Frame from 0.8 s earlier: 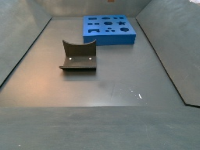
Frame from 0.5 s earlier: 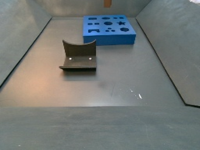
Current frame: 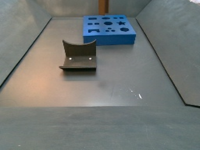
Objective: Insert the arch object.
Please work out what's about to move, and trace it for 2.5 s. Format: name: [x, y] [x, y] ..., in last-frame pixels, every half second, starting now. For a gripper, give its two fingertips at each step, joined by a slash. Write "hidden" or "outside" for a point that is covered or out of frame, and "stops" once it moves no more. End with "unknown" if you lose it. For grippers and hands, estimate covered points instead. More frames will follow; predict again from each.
brown arch peg: [103, 6] [102, 8] [100, 10] [95, 14] [94, 15] [95, 18]
robot gripper: outside outside outside [95, 1]/[95, 0] [93, 5]/[94, 3] [95, 10]/[95, 8]

